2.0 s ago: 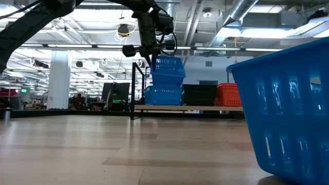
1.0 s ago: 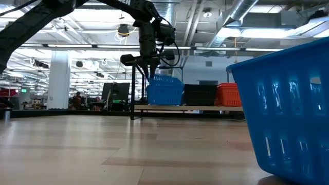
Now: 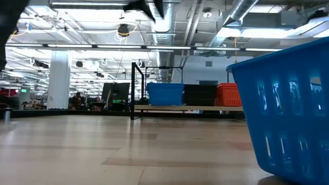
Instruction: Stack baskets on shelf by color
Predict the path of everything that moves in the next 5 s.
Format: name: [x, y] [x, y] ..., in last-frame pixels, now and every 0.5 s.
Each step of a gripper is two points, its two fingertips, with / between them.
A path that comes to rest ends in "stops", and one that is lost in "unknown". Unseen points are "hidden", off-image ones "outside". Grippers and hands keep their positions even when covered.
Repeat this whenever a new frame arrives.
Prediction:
robot's left gripper: [157, 26]/[163, 23] outside outside outside outside outside outside outside outside outside outside
robot's right gripper: outside outside [207, 41]/[207, 41] [171, 85]/[171, 85] [161, 83]/[161, 83] [162, 84]/[162, 84] [163, 86]/[163, 86] [159, 84]/[159, 84] [160, 82]/[160, 82] [156, 73]/[156, 73] [168, 83]/[168, 83]

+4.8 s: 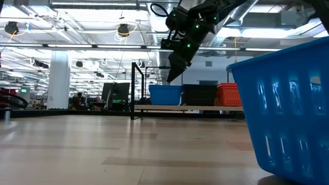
robot's left gripper: outside outside outside outside outside outside outside outside outside outside [182, 8]/[189, 0]
robot's right gripper: [168, 81]/[168, 81] [168, 91]/[168, 91] [163, 94]/[163, 94] [166, 73]/[166, 73] [179, 84]/[179, 84] [173, 98]/[173, 98] [170, 96]/[170, 96] [170, 92]/[170, 92] [192, 29]/[192, 29] outside outside

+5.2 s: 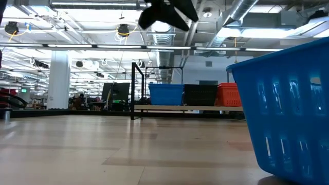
blue plastic basket: [297, 111] [297, 111] [297, 111] [297, 111] [297, 111] [297, 111] [308, 112] [278, 110] [237, 107] [240, 108] [245, 113]
robot's left gripper: [188, 28]/[195, 21] [189, 37]/[196, 29] [189, 43]/[195, 36] [175, 50]/[179, 44] [164, 57]/[166, 52] [166, 56]/[168, 51] [164, 56]/[166, 52] [165, 56]/[168, 51] stops
robot's right gripper: outside outside [303, 17]/[302, 18] [284, 46]/[282, 52] outside/[317, 82] outside outside outside [226, 106]/[226, 106] [221, 98]/[220, 98] [208, 82]/[208, 83]

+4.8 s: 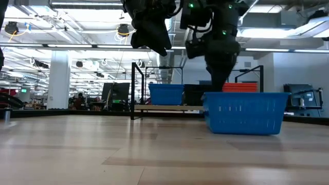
blue plastic basket: [245, 113] [245, 113] [245, 113] [245, 113] [245, 113] [245, 113] [232, 112] [224, 112] [222, 112] stops
robot's left gripper: [165, 56]/[168, 50] [165, 56]/[169, 50] [169, 61]/[177, 55] [173, 65]/[180, 59] [173, 66]/[180, 60] [173, 67]/[179, 62] [172, 68]/[178, 63] [171, 68]/[178, 62] [163, 69]/[170, 63] [168, 83]/[181, 73] [171, 79]/[183, 68]
robot's right gripper: [216, 96]/[215, 96] [221, 65]/[221, 64] [238, 22]/[241, 21] outside [287, 24]/[287, 25] [280, 88]/[280, 88] [262, 115]/[262, 115] [231, 99]/[231, 99] [231, 43]/[231, 43] [257, 37]/[257, 37] [282, 104]/[282, 104]

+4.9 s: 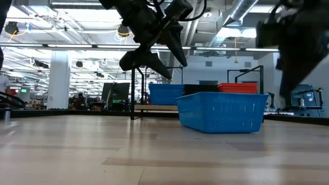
blue plastic basket: [222, 112] [209, 112] [198, 112] [198, 112] [198, 111] [195, 110] [186, 51] [177, 13] [176, 48] [172, 60] [172, 73]
robot's left gripper: [171, 79]/[184, 68] [170, 79]/[182, 68] [168, 80]/[181, 68] [146, 91]/[160, 85] [160, 103]/[175, 96] [165, 109]/[171, 107] [192, 51]/[192, 51] [165, 9]/[165, 9] [163, 45]/[163, 45] [157, 58]/[157, 58] [158, 70]/[158, 70]
robot's right gripper: [283, 94]/[283, 94] [247, 109]/[247, 109] [231, 80]/[231, 80] [244, 32]/[244, 32] [248, 28]/[248, 28] [251, 30]/[251, 30] [250, 29]/[250, 29] [248, 29]/[248, 30] [248, 29]/[248, 29] [260, 30]/[260, 30] [263, 30]/[263, 30]

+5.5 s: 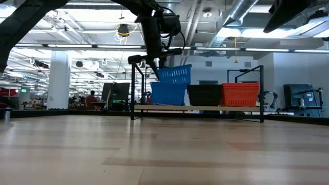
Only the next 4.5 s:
blue plastic basket: [168, 93] [168, 92] [164, 90] [159, 94] stops
blue plastic basket: [168, 94] [168, 94] [164, 91] [159, 95] stops
blue plastic basket: [174, 76] [169, 79] [168, 78] [163, 70] [163, 75] [162, 79] [163, 84] [162, 88] [161, 91] [161, 91]
robot's left gripper: [160, 80]/[160, 80] [155, 81]/[155, 81] [153, 77]/[153, 77] [151, 66]/[151, 66] [150, 68]/[150, 68] [151, 71]/[151, 71] [151, 79]/[151, 79] [148, 78]/[154, 79] [164, 55]/[170, 53] outside
robot's right gripper: [266, 32]/[266, 32] [266, 32]/[266, 32] [266, 32]/[266, 32] [265, 32]/[265, 32] [265, 32]/[265, 32] [265, 32]/[265, 32] [265, 32]/[265, 32] [265, 32]/[265, 32] [262, 28]/[262, 28] [214, 9]/[214, 9]

